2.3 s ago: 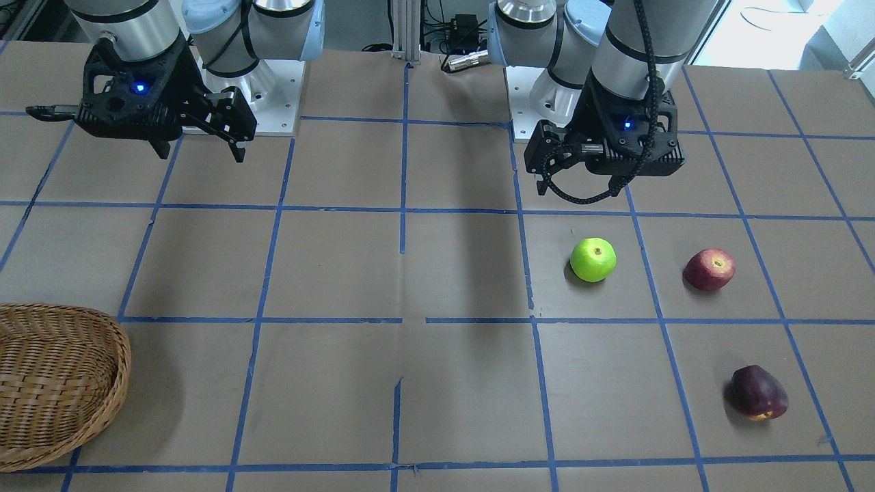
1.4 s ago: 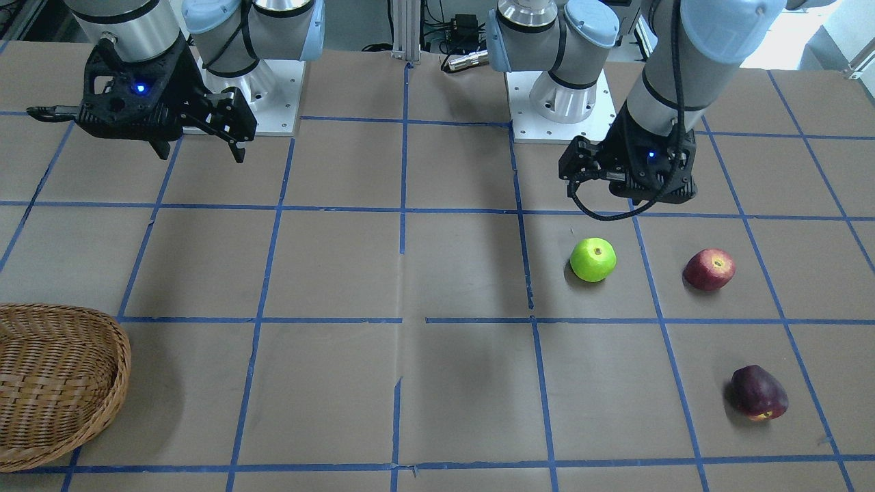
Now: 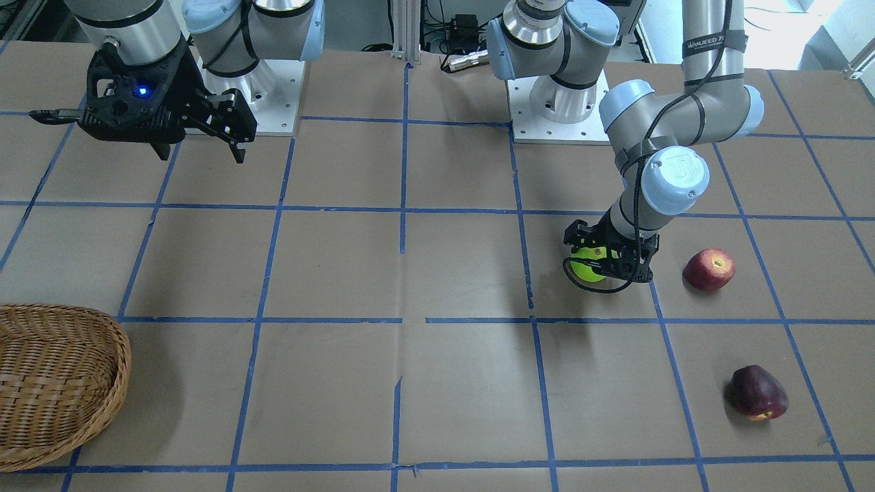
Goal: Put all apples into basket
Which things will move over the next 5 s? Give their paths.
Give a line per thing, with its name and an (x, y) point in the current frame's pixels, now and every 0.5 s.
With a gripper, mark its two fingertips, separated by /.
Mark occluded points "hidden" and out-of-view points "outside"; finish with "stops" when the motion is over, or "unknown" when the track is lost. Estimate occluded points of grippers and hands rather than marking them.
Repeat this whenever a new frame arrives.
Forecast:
green apple: (592, 261) (592, 265) (586, 277) (548, 289) (489, 297) (429, 305) (405, 309) stops
robot's left gripper: (619, 258)/(574, 250) (615, 266)/(572, 258) (598, 280)/(557, 283) (492, 292)/(451, 302) (427, 298)/(385, 308) (450, 297)/(401, 307) (589, 274)/(537, 281) (712, 258)/(656, 256) (749, 259)/(698, 252) (730, 262)/(683, 254) (729, 273)/(683, 265)
robot's right gripper: (240, 160)/(172, 157) (241, 160)/(173, 157) (244, 160)/(177, 157) (247, 162)/(181, 159) (244, 172)/(177, 169) (248, 192)/(182, 189) (282, 239)/(220, 234) (363, 276)/(307, 269) (412, 300)/(360, 293) (423, 303)/(374, 297) (432, 310)/(384, 304)

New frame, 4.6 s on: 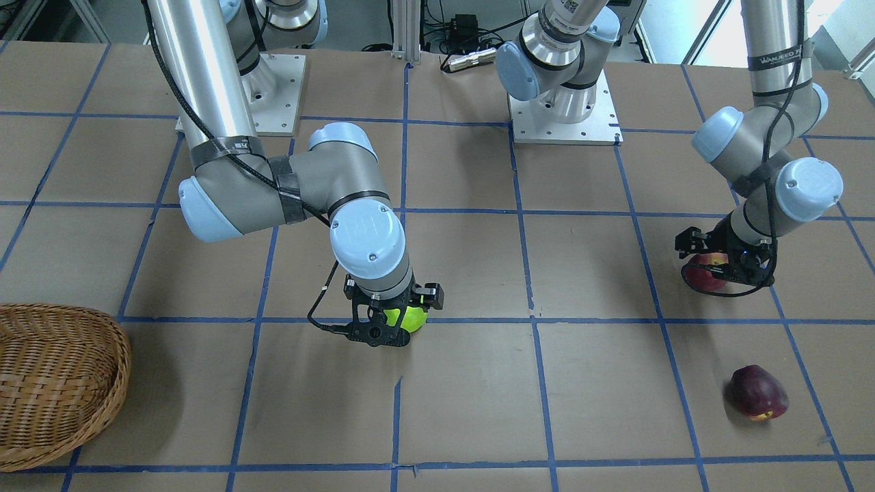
green apple: (405, 312) (406, 312) (397, 315) (293, 334) (164, 343) hidden hidden hidden hidden hidden hidden
red apple: (707, 272) (709, 275) (704, 278) (635, 287) (552, 296) (489, 301) (440, 304) (402, 306) stops
robot's left gripper: (728, 264)/(682, 256) (729, 275)/(685, 267) (724, 281)/(685, 277) (658, 284)/(617, 286) (526, 297)/(486, 304) (445, 305)/(406, 309) (426, 299)/(379, 302) (474, 314)/(421, 319) (644, 330)/(588, 333) (772, 357)/(713, 347) (796, 384)/(740, 371)
robot's right gripper: (425, 305)/(375, 299) (432, 311)/(384, 305) (427, 315)/(385, 311) (338, 341)/(291, 328) (132, 354)/(80, 342) (29, 371)/outside outside outside outside (40, 342)/outside (194, 323)/(130, 317)

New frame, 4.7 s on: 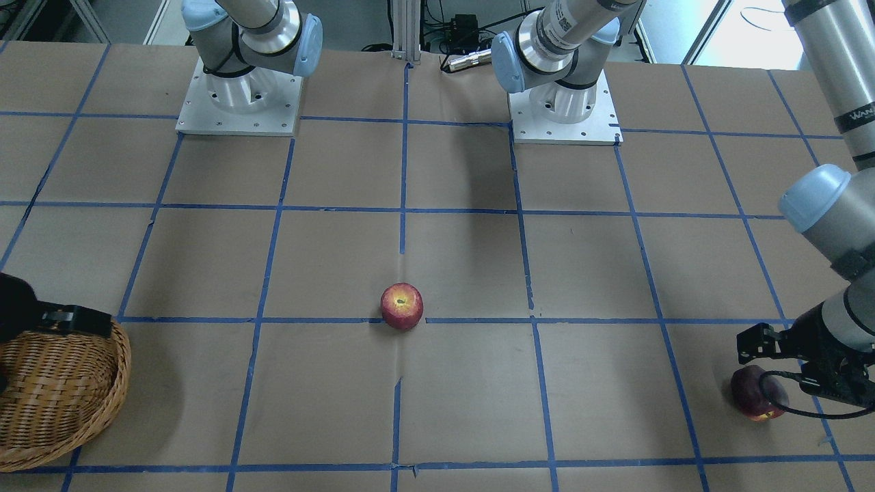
red apple: (402, 306) (402, 306) (402, 306) (403, 308) (395, 311) (377, 314) (359, 318) (245, 326) (123, 345) (32, 365) (11, 378)
dark purple apple: (757, 392) (758, 393) (758, 390) (746, 356) (699, 331) (616, 314) (532, 298) (441, 305) (419, 309) (404, 311) (401, 312)
robot's left gripper: (799, 372)/(740, 359) (790, 395)/(736, 383) (787, 408)/(734, 396) (775, 373)/(730, 363) (703, 320)/(659, 315) (615, 299)/(570, 293) (554, 297)/(510, 295) (469, 311)/(426, 312) (430, 317)/(388, 316) (444, 301)/(392, 300) (510, 268)/(453, 264)
robot's right gripper: (106, 331)/(41, 326) (279, 314)/(217, 306) (379, 308)/(324, 301) (421, 308)/(370, 302) (421, 305)/(372, 298) (424, 312)/(383, 307) (395, 322)/(354, 314) (272, 336)/(226, 322) (112, 355)/(60, 347) (41, 382)/outside (36, 383)/outside

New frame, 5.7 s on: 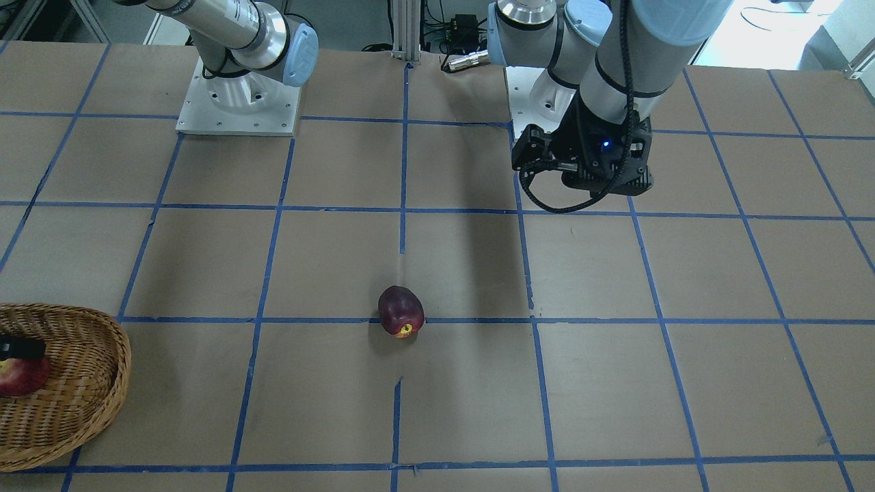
dark purple apple: (401, 312) (401, 312) (401, 312) (401, 312) (400, 312) (400, 313) (398, 315) (394, 322) (334, 333) (194, 347) (54, 362)
robot's left gripper: (596, 184)/(535, 177) (624, 173)/(561, 168) (630, 178)/(565, 173) (628, 181)/(564, 176) stops
robot's right gripper: (39, 345)/outside (100, 320)/(35, 320) (296, 304)/(236, 301) (419, 285)/(364, 290) (448, 292)/(397, 301) (429, 300)/(379, 308) (423, 303)/(375, 310) (417, 314)/(378, 321) (377, 334)/(332, 337) (236, 361)/(183, 361) (88, 365)/(31, 365)

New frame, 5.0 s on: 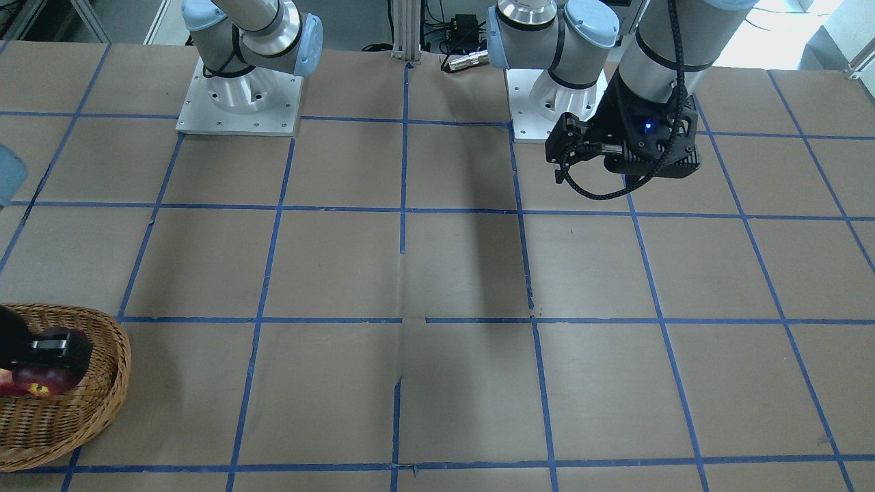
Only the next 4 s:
dark purple apple: (51, 362) (48, 363) (62, 366) (78, 369) stops
robot's right gripper: (87, 364)/(29, 365) (76, 365)/(23, 366) (83, 373)/(25, 374) (73, 358)/(6, 358) (113, 300)/(45, 295) (191, 217)/(122, 211) (246, 166)/(180, 160) (252, 161)/(187, 157) (245, 154)/(179, 150)

